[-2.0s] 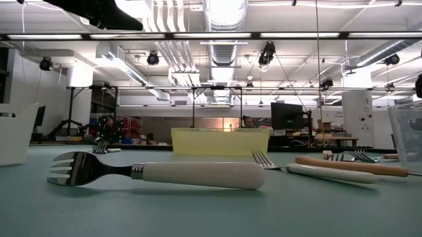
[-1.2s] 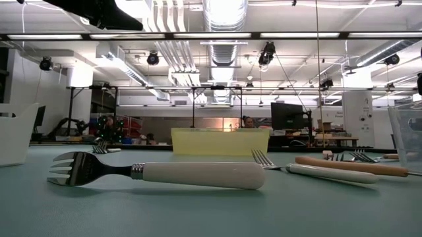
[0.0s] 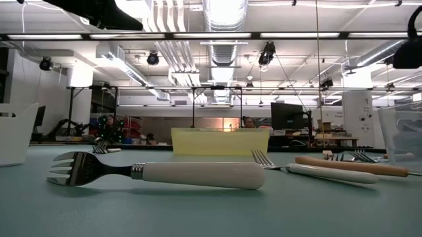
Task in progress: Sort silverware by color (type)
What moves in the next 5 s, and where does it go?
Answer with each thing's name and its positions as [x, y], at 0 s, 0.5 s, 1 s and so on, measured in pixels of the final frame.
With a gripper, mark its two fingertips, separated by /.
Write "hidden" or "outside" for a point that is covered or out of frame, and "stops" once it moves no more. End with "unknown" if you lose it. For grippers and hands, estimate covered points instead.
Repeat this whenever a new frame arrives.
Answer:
clear plastic bin: [404, 137] [404, 137] [406, 137] [407, 137] [407, 137] [407, 137] [407, 137] [407, 137] [407, 137] [410, 131] [415, 120]

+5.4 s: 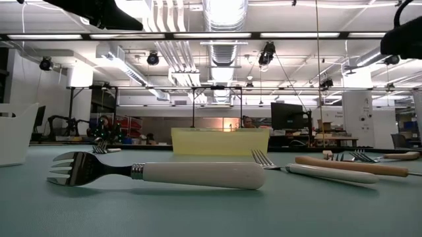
clear plastic bin: [419, 112] [418, 114] [417, 125] hidden hidden hidden hidden hidden hidden hidden [416, 134]

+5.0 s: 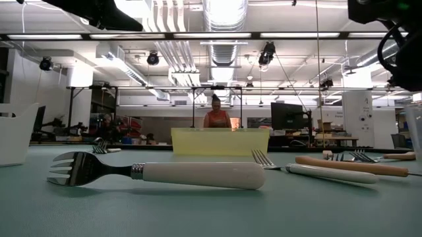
robot's left gripper: [141, 29]/[141, 29] [141, 30]/[141, 29] [141, 31]/[141, 30] [141, 31]/[141, 30] [141, 29]/[141, 28] [141, 29]/[141, 29] [142, 26]/[142, 25] outside outside outside [155, 1]/[158, 1]

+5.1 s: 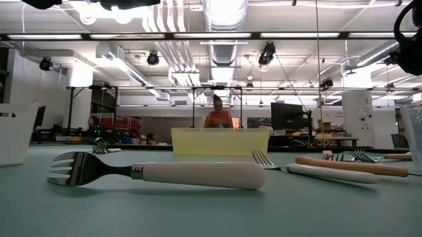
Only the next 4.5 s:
robot's left gripper: [155, 2]/[158, 1] [155, 2]/[158, 2] [155, 3]/[158, 2] [157, 10]/[159, 9] [156, 30]/[159, 29] [169, 4]/outside outside [283, 37]/[283, 32] [340, 83]/[342, 81] [355, 118]/[356, 118]
robot's right gripper: outside outside outside [386, 60]/[388, 62] [321, 74]/[323, 75] [332, 73]/[331, 74] [309, 20]/[309, 21] [312, 7]/[312, 7] [323, 13]/[324, 14] [324, 9]/[325, 10]

